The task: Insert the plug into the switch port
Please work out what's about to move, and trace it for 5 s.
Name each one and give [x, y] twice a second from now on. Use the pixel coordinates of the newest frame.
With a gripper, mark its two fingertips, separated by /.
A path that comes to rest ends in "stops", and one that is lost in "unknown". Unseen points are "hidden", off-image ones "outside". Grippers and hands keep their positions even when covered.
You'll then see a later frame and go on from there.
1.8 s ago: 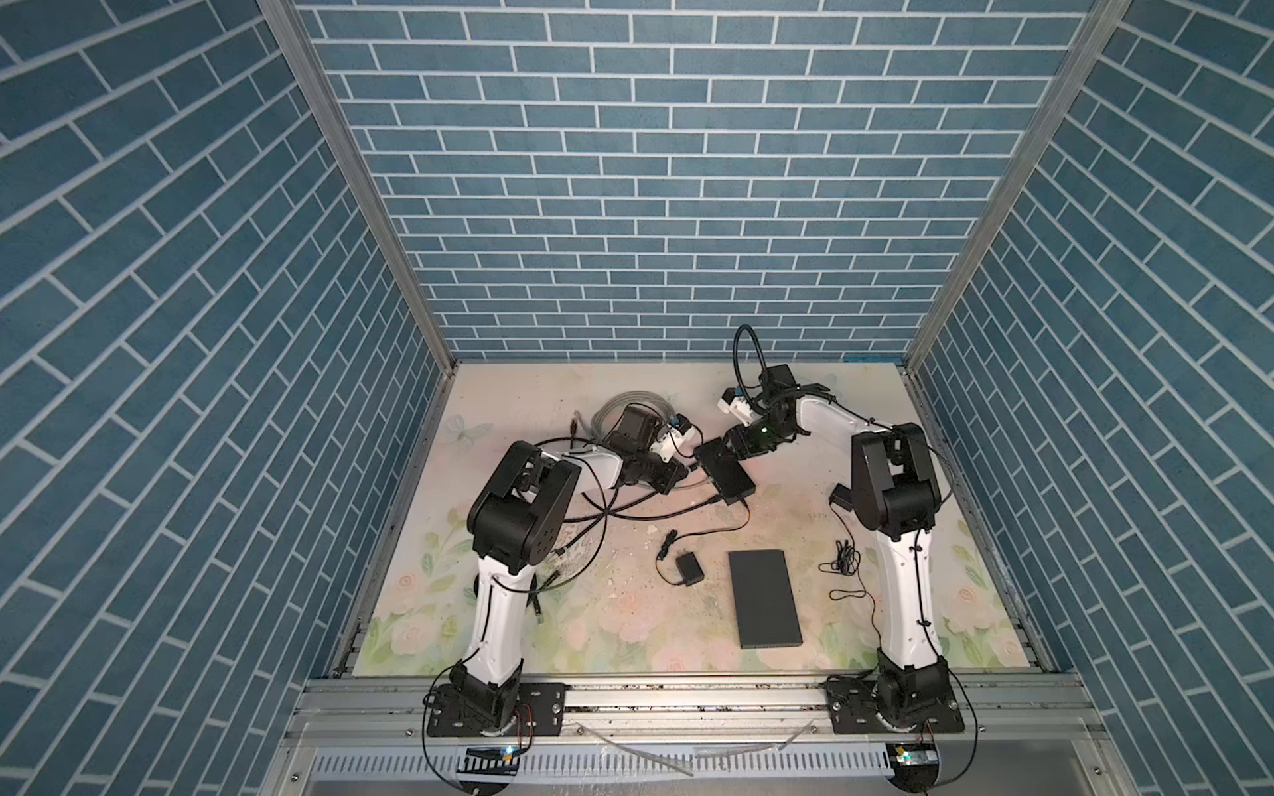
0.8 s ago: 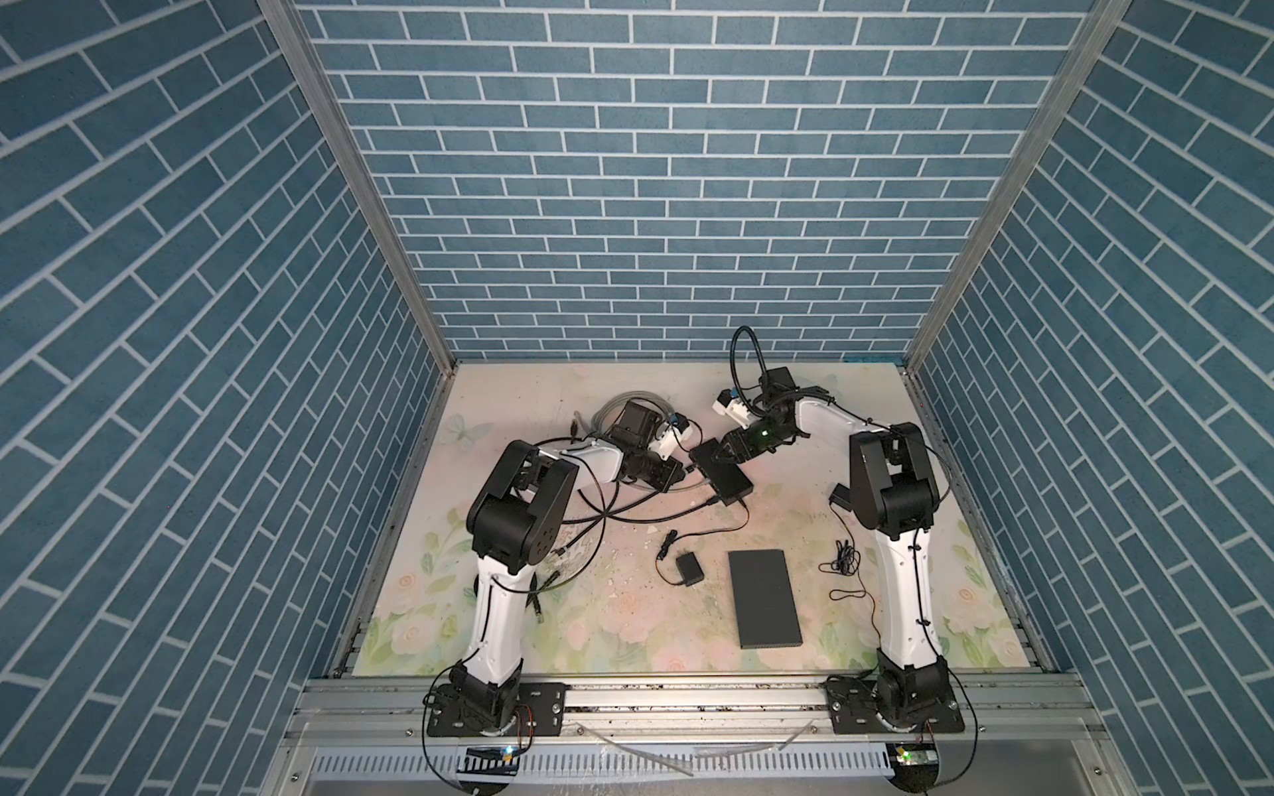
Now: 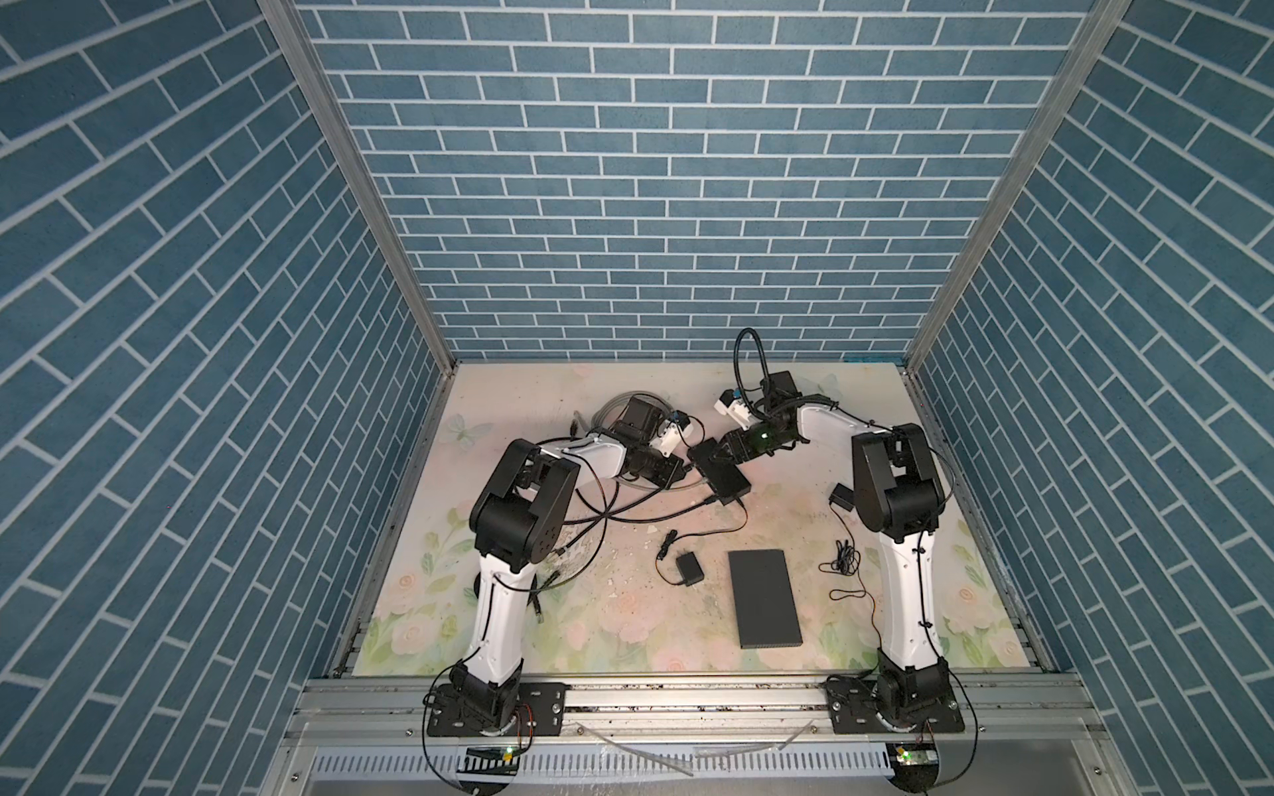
small black network switch: [719, 470] [725, 467] [721, 464] [719, 464] [732, 459] [761, 450] stops
black ethernet cable: [623, 505] [625, 502] [624, 500] [623, 499] [632, 492] [653, 476] stops
long looped black ethernet cable: [601, 480] [603, 478] [602, 478] [601, 478] [608, 471] [623, 458] stops
robot's left gripper: [682, 475]/[685, 476] [680, 447]/[711, 463] [627, 413]/[665, 428] [601, 391]/[645, 407] [602, 412]/[646, 430] [593, 408]/[639, 427] [640, 440]/[676, 460] [696, 555]/[710, 565] [707, 592]/[719, 600] [680, 533]/[693, 540] [678, 508]/[695, 517]
robot's right gripper: [708, 462]/[718, 458] [737, 449]/[757, 455] [723, 463]/[760, 461] [705, 466]/[744, 457] [710, 460]/[743, 458] [751, 446]/[785, 457] [759, 434]/[798, 445] [787, 472]/[826, 483] [804, 485]/[845, 499] [824, 502]/[866, 518] [841, 543]/[881, 563]

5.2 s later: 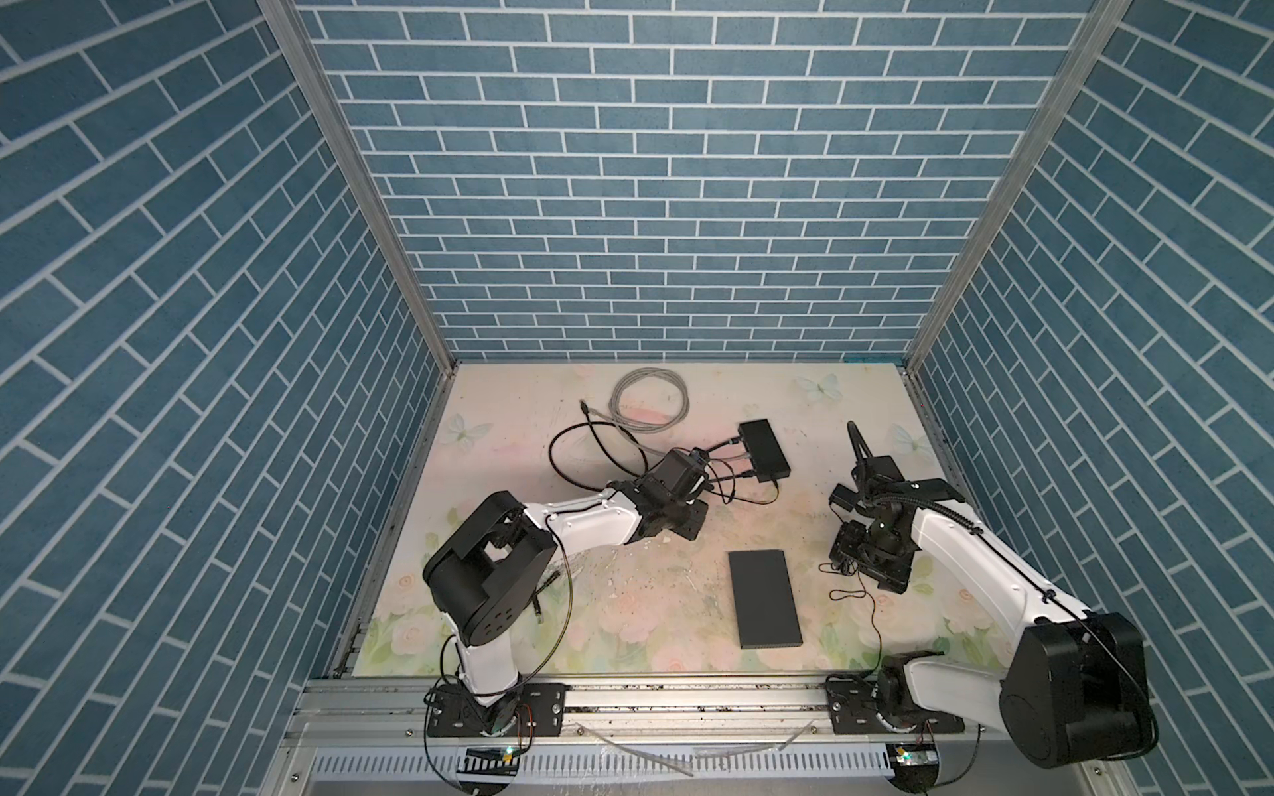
large dark gray network switch: [764, 597] [764, 597] [764, 597] [764, 597] [764, 597] [756, 587] [738, 568] [727, 559] stops
thin black cord with barrel plug: [848, 571] [848, 574] [843, 557] [838, 551] [836, 551] [836, 551] [836, 551] [836, 551] [836, 551] [834, 548] [822, 531]
robot's left gripper: [685, 507]/[702, 516] [692, 512]/[709, 521] [711, 527]/[726, 539] [713, 530]/[730, 545] [714, 561]/[740, 574] [729, 570]/[746, 576] [694, 534]/[711, 538] [680, 518]/[701, 527] [679, 535]/[700, 545] [679, 528]/[700, 539] [700, 517]/[718, 529]
robot's right gripper: [839, 564]/[879, 585] [845, 600]/[868, 612] [845, 562]/[845, 563] [830, 541]/[844, 548] [797, 545]/[819, 556] [769, 559]/[781, 566] [733, 524]/[746, 531] [806, 523]/[830, 539] [844, 553]/[865, 563] [848, 552]/[863, 557] [848, 521]/[849, 521]

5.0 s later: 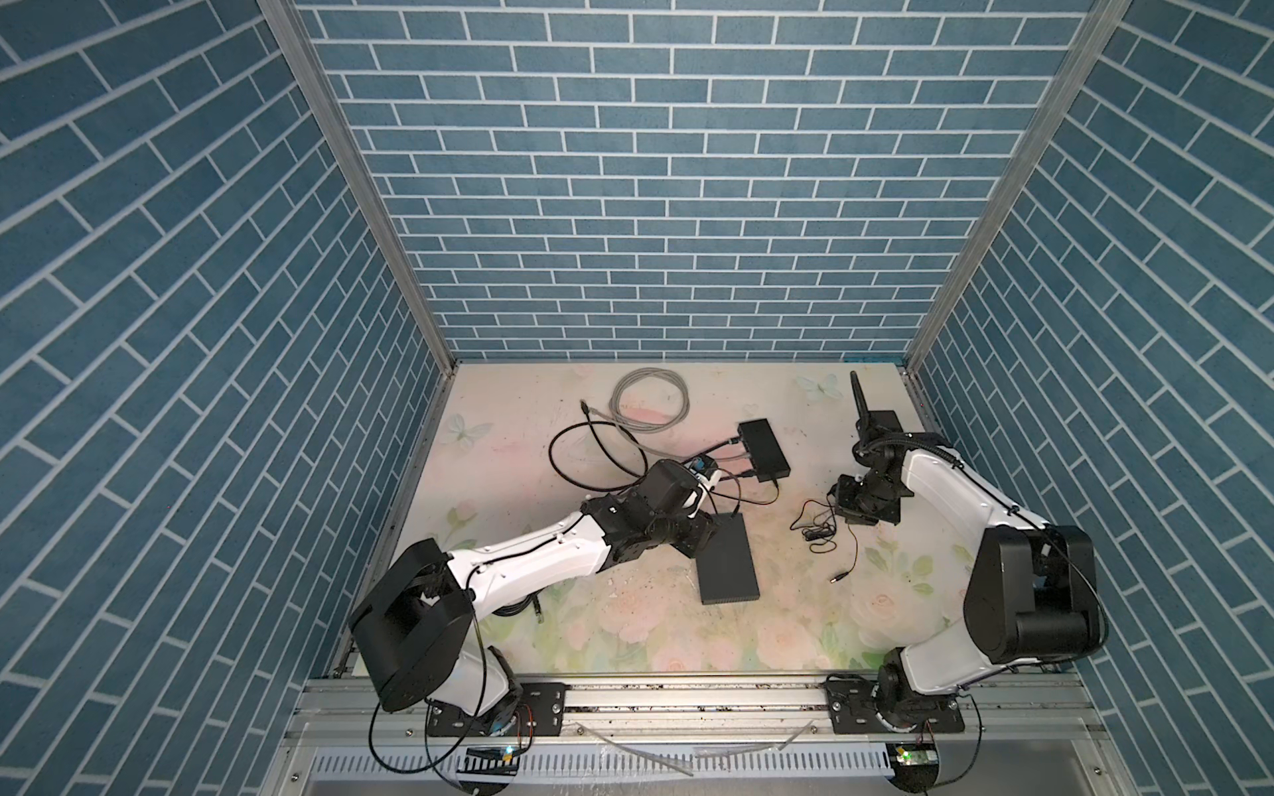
thin black cord with barrel plug: [822, 531] [812, 523] [812, 525] [812, 525] [812, 525] [812, 525] [812, 525] [811, 524] [805, 516] [798, 509] [794, 507]
robot's left gripper: [700, 517]/[718, 529] [789, 550]/[806, 568] [802, 548]/[820, 565] [812, 551]/[820, 558] [810, 554]/[819, 561] [808, 558]/[812, 562] [810, 555]/[816, 559] [814, 558]/[816, 559] [781, 526]/[783, 528] [743, 485]/[744, 486] [726, 475]/[727, 476]
robot's right gripper: [848, 521]/[849, 521] [833, 503]/[833, 503] [830, 501]/[830, 501] [829, 498]/[829, 498] [829, 497]/[829, 497] [830, 497]/[830, 497] [829, 501]/[829, 501] [829, 501]/[829, 501] [815, 487]/[828, 493] [780, 472]/[787, 463] [744, 481]/[747, 466]

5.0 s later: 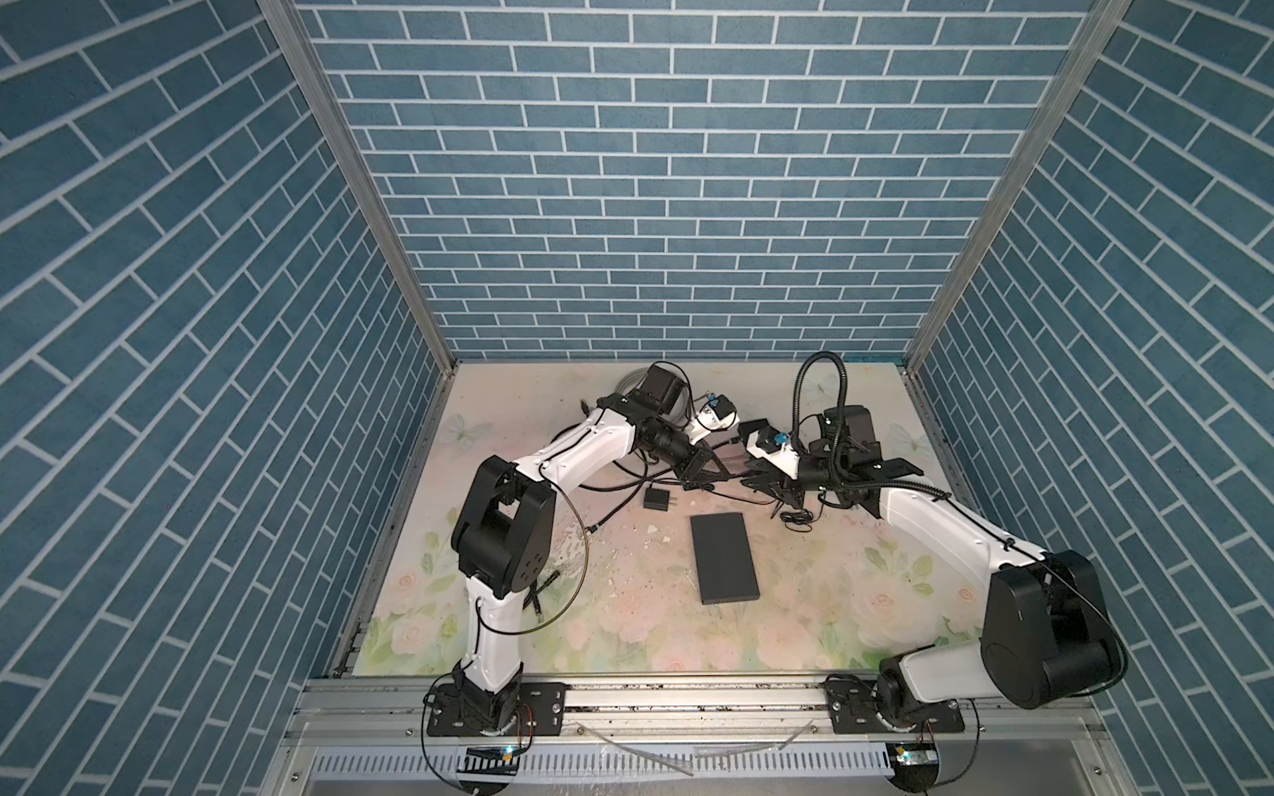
thin black cord with barrel plug: [794, 507] [793, 507] [792, 507] [792, 507] [794, 513] [800, 521] stops
robot's left gripper: [726, 475]/[727, 476] [725, 469]/[726, 471] [724, 471]/[725, 472] [721, 466]/[725, 471] [676, 457]/[691, 464] [694, 518]/[715, 522] [680, 530]/[702, 533] [681, 530]/[703, 532] [686, 533]/[709, 535] [676, 527]/[698, 528] [675, 527]/[698, 529]
robot's right gripper: [744, 481]/[747, 466] [734, 476]/[736, 464] [730, 474]/[730, 469] [729, 473]/[729, 471] [749, 498]/[749, 497] [777, 529]/[778, 528] [758, 560]/[758, 559] [774, 546]/[774, 545] [761, 554]/[761, 553] [740, 556]/[740, 555] [770, 545]/[771, 544]

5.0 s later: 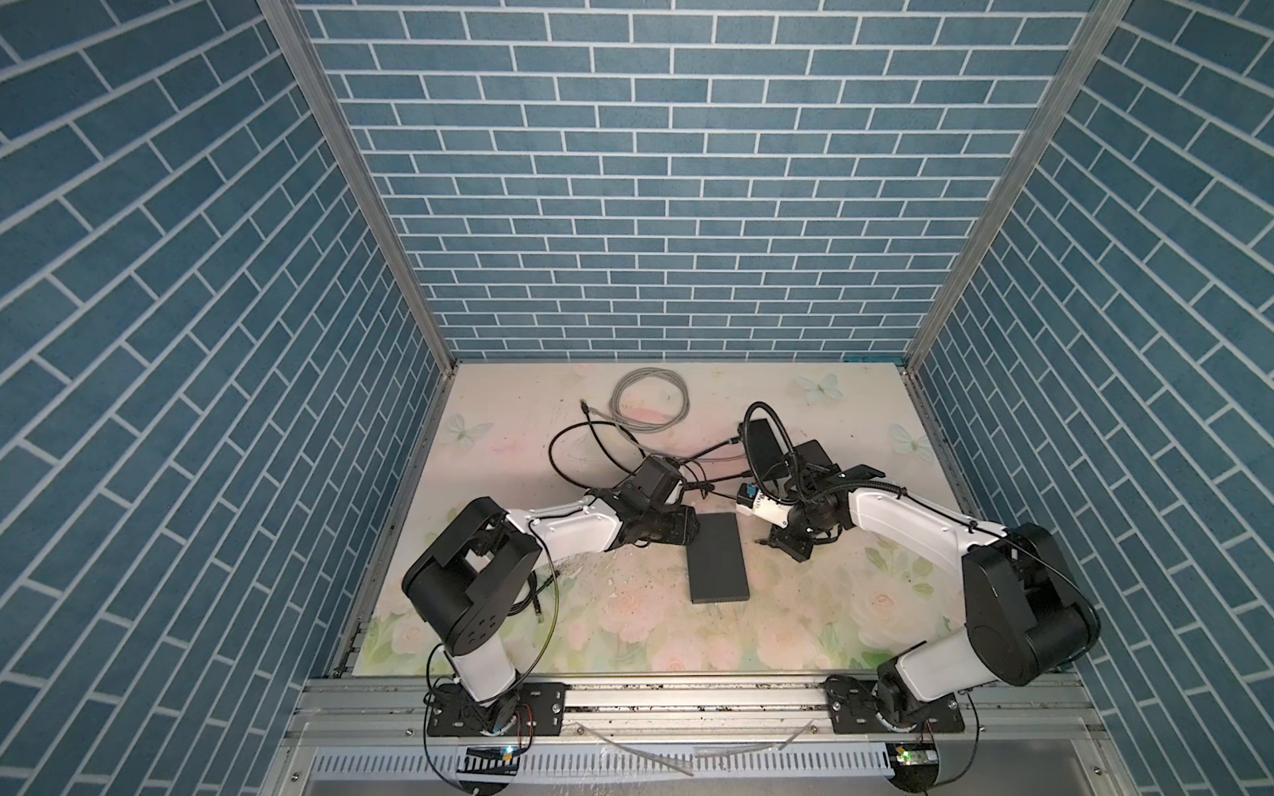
large dark gray network switch: [717, 557] [702, 559] [669, 563] stops
thin black cord with barrel plug: [800, 529] [788, 532] [773, 533] stops
robot's left gripper: [675, 527]/[698, 529] [677, 531]/[701, 534] [646, 523]/[670, 524] [639, 517]/[663, 520] [641, 519]/[665, 523] stops
robot's right gripper: [770, 545]/[771, 544] [750, 558]/[750, 557] [714, 554]/[714, 554] [717, 539]/[717, 539] [720, 549]/[720, 549] stops

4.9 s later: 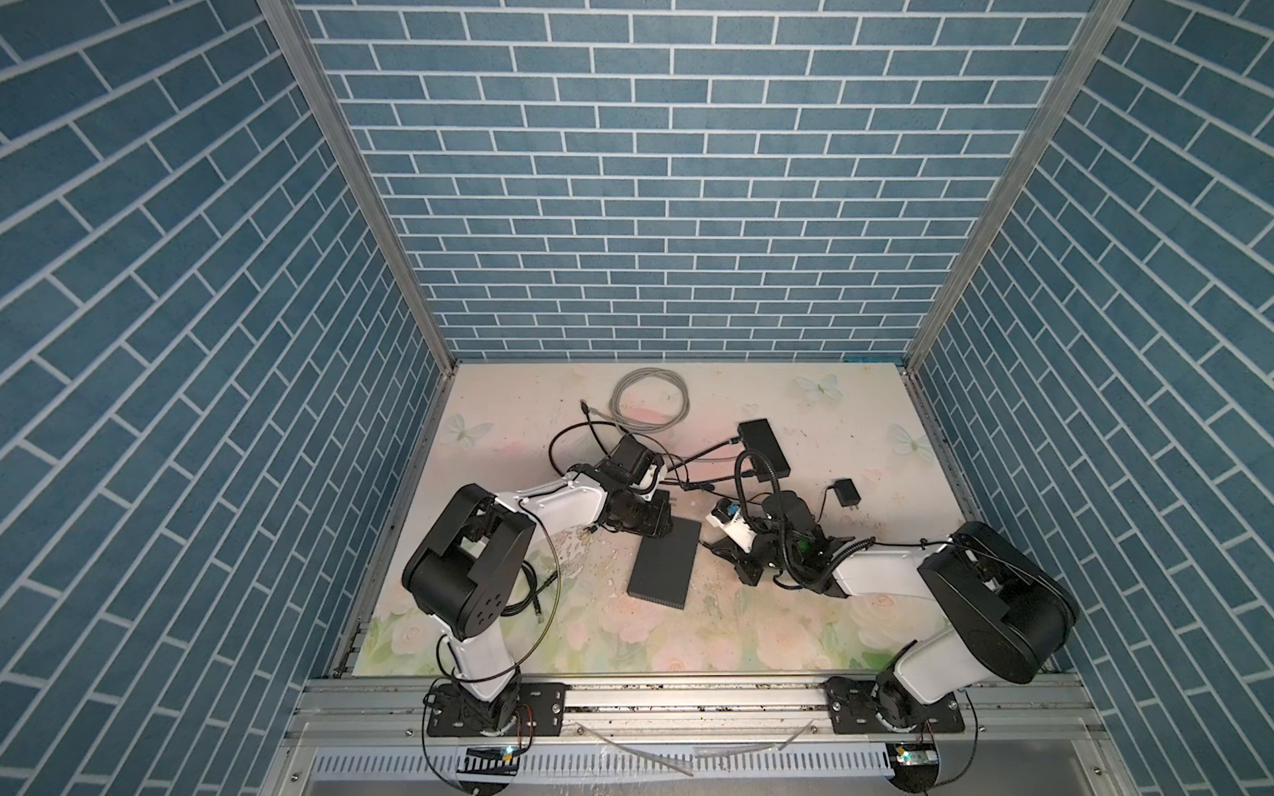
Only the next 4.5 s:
robot's left gripper: [647, 524]/[669, 529] [650, 522]/[671, 528] [649, 521]/[669, 529] [649, 514]/[666, 522] [678, 503]/[693, 512] [691, 518]/[701, 521] [693, 515]/[702, 516] [692, 517]/[695, 517] stops
robot's right gripper: [712, 550]/[713, 550] [710, 552]/[711, 551] [706, 554]/[706, 553] [707, 553]/[707, 552] [709, 538]/[710, 537] [705, 533]/[705, 532] [703, 526]/[703, 525] stops

